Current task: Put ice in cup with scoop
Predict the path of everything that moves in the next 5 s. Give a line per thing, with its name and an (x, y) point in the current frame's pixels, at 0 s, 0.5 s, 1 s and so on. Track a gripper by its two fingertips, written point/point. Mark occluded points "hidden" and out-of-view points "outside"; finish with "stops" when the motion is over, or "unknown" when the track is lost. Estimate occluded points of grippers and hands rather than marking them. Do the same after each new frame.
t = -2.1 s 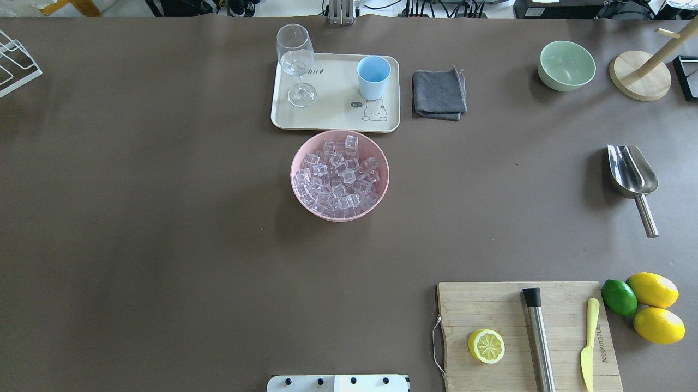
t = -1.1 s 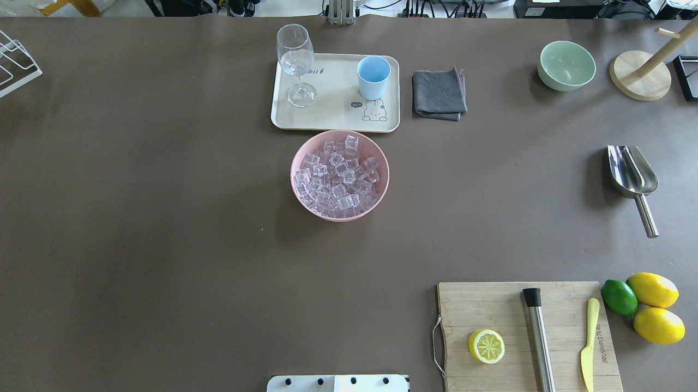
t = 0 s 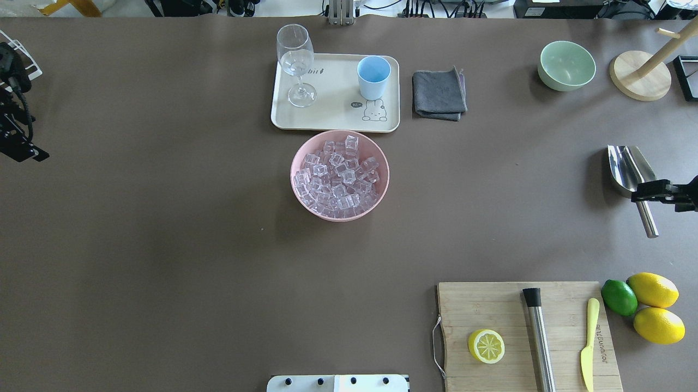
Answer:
metal scoop: (635, 182) (635, 182) (635, 182) (634, 181) (627, 172) (596, 138) (572, 124) (548, 123) (515, 126) (485, 135) (455, 143)
robot's left gripper: (35, 122)/(46, 155) (107, 118)/(106, 157) (191, 140)/(186, 179) (234, 144)/(229, 181) (268, 147)/(265, 182) (283, 152)/(281, 187) (291, 159)/(291, 194) (292, 161)/(292, 195) stops
robot's right gripper: (632, 196)/(673, 205) (629, 214)/(669, 221) (626, 221)/(662, 226) (633, 227)/(646, 228) (631, 222)/(640, 222) (615, 191)/(625, 189) (604, 173)/(612, 168) (601, 163)/(607, 154) (575, 142)/(578, 131) (525, 132)/(528, 121) (511, 128)/(512, 117)

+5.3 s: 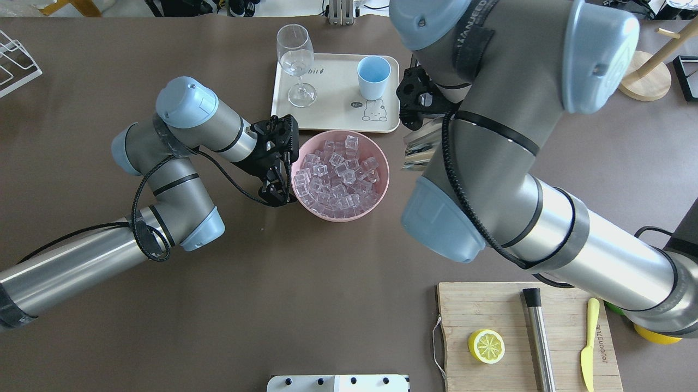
metal scoop: (438, 148) hidden (393, 156) (383, 167) (371, 178) hidden hidden (372, 164) (373, 156) (376, 156) (392, 127)
small batch of clear ice cubes: (339, 173) hidden hidden hidden hidden hidden hidden (342, 163) (342, 152) (345, 152) (362, 121)
robot's right gripper: (504, 142)/(504, 130) (476, 136)/(476, 125) (453, 136)/(453, 125) (439, 156)/(439, 145) (423, 169)/(423, 158) (424, 172)/(424, 162) (426, 179)/(426, 169) (431, 175)/(432, 165) (431, 175)/(433, 165) (435, 180)/(438, 171) (428, 190)/(432, 181)

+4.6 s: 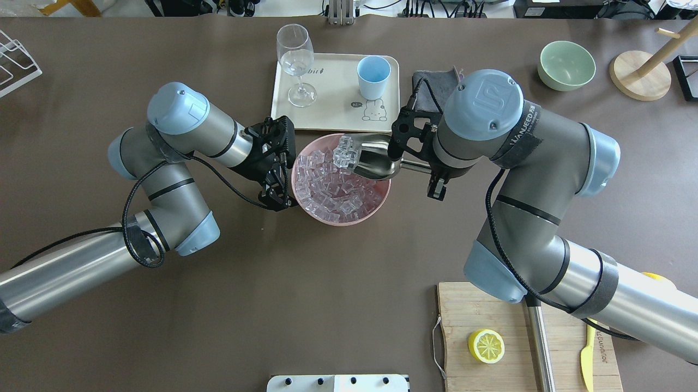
metal scoop: (377, 157) (396, 119) (415, 80) (432, 46) (430, 49) (422, 53) (413, 62) (469, 67) (580, 73) (590, 145) (595, 161)
small batch of clear ice cubes: (346, 152) (367, 112) (388, 71) (407, 36) (404, 43) (394, 53) (375, 73) stops
robot's left gripper: (294, 168)/(296, 202) (295, 168)/(296, 202) (294, 168)/(296, 203) (292, 169)/(293, 204) (275, 175)/(276, 210) (258, 167)/(259, 204) (198, 135)/(212, 168) (94, 115)/(125, 138) outside/(12, 119) outside outside
robot's right gripper: (434, 181)/(437, 171) (430, 188)/(434, 180) (462, 142)/(467, 134) (467, 84)/(473, 79) (467, 81)/(473, 75) (466, 80)/(472, 72) (475, 79)/(481, 71) (517, 95)/(522, 87) (620, 123)/(630, 118) (647, 123)/(692, 125) (692, 137)/outside

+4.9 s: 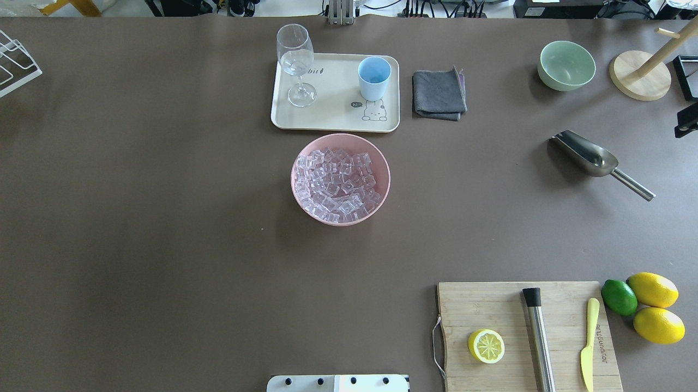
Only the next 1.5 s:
robot's right gripper: (676, 133)/outside outside outside outside

